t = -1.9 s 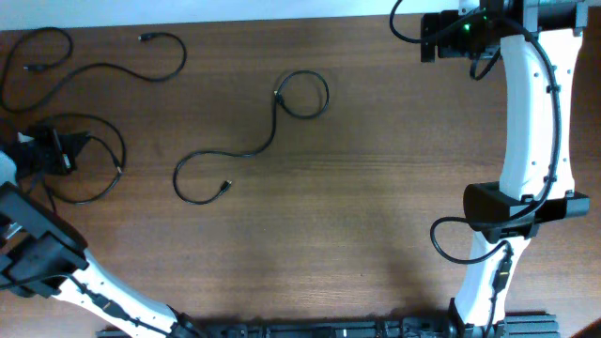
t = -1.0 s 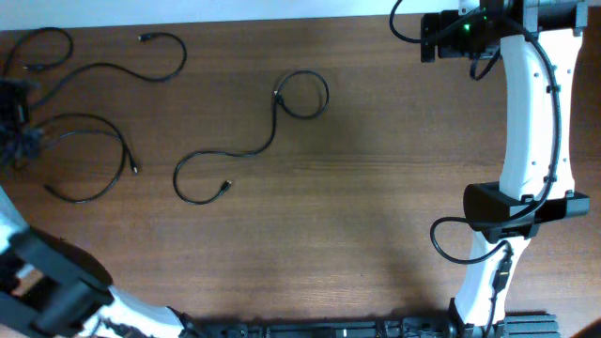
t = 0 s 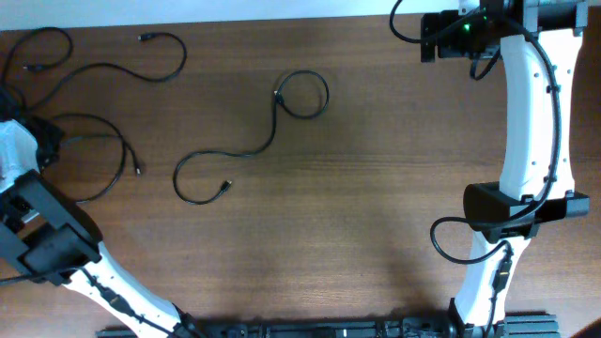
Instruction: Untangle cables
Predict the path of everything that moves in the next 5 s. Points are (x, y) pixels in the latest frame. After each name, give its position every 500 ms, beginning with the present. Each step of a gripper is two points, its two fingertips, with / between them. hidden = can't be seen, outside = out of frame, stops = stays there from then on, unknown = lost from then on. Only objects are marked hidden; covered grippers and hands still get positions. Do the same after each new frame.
black coiled cable: (85, 153) (88, 159) (89, 163) (89, 163) (89, 163) (89, 164) (89, 164) (86, 164) (73, 161) (57, 158) (56, 160)
robot's left gripper: (48, 153)/(48, 153) (44, 175)/(44, 175) (47, 187)/(47, 187) (50, 176)/(60, 162) (40, 178)/(72, 151) (46, 180)/(80, 162) (52, 177)/(81, 163) (75, 186)/(90, 179) (69, 176)/(70, 175) (35, 170)/(69, 152) (46, 178)/(78, 161)

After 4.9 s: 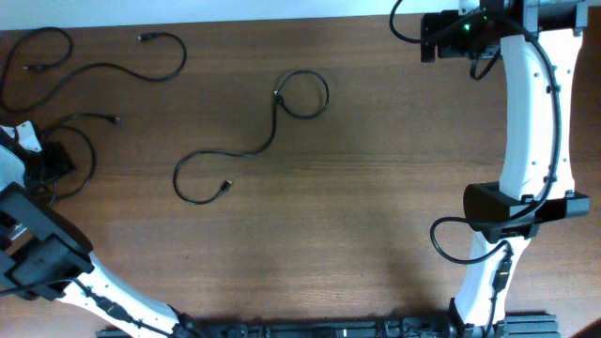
black cable with small end loop: (255, 136) (255, 136) (255, 136) (255, 136) (255, 136) (253, 131) (235, 70) (155, 99) (61, 174) (41, 215) (51, 237)
robot's left gripper: (49, 177)/(75, 163) outside/(32, 102) (175, 83)/(208, 77) (260, 116)/(291, 133) (255, 144)/(277, 157) (265, 150)/(265, 150) (240, 66)/(240, 66) (145, 74)/(145, 74) (19, 142)/(19, 142) outside (5, 217)/(5, 217)

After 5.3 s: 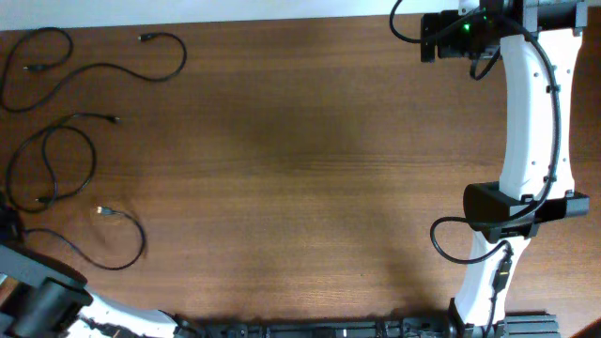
black cable with small end loop: (61, 247) (66, 247) (71, 248) stops
robot's left gripper: (23, 234)/(23, 234) (56, 235)/(55, 233) (53, 236)/(49, 219) (58, 176)/(65, 143) (195, 122)/(238, 116) stops
robot's right gripper: (423, 49)/(477, 47) (423, 49)/(477, 47) (423, 49)/(477, 47) (423, 49)/(477, 46) (423, 49)/(477, 47) (423, 36)/(477, 33) (421, 42)/(477, 39) (478, 231)/(545, 218) (477, 263)/(543, 250) (444, 230)/(500, 222) (434, 199)/(487, 192)

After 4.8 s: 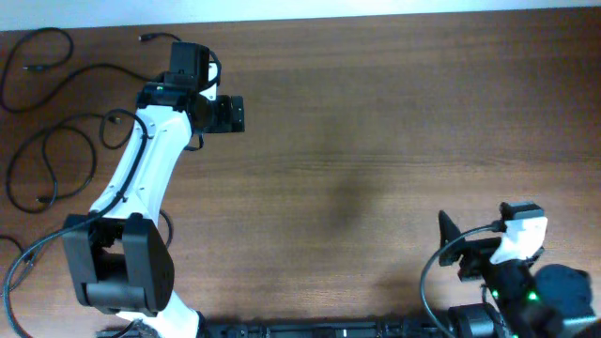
robot's left gripper: (193, 120)/(238, 118) (193, 120)/(238, 118) (193, 120)/(238, 118) (193, 120)/(238, 118) (193, 120)/(238, 118) (193, 120)/(238, 118) (193, 120)/(238, 118) (180, 142)/(228, 140) (153, 226)/(206, 222) (158, 201)/(207, 194) (155, 198)/(206, 193)
robot's right gripper: (442, 210)/(497, 203) (433, 194)/(485, 189) (425, 188)/(474, 183) stops

